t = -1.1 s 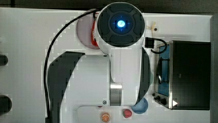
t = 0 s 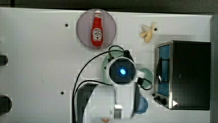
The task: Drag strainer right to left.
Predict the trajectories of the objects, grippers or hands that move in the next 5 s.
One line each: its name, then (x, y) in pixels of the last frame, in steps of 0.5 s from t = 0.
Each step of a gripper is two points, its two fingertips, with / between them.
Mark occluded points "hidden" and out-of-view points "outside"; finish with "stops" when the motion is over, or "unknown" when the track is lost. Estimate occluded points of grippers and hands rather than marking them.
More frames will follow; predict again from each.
green oval strainer: (117, 72) (117, 72) (117, 72) (113, 72) (106, 73) (95, 73) (83, 73) (71, 72) (59, 71) (43, 72) (43, 72)
gripper: (120, 82)/(112, 65) (115, 88)/(111, 74) (113, 78)/(111, 64) (105, 79)/(103, 65) (96, 80)/(93, 67) (86, 81)/(86, 67) (73, 78)/(73, 64) (60, 79)/(61, 66) (50, 77)/(50, 63) (45, 79)/(46, 65) (39, 77)/(40, 64)

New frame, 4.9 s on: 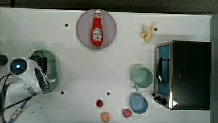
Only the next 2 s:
gripper: (40, 78)/(41, 64) (45, 77)/(44, 63) (69, 63)/(60, 44) (166, 78)/(156, 53) (166, 85)/(156, 62)

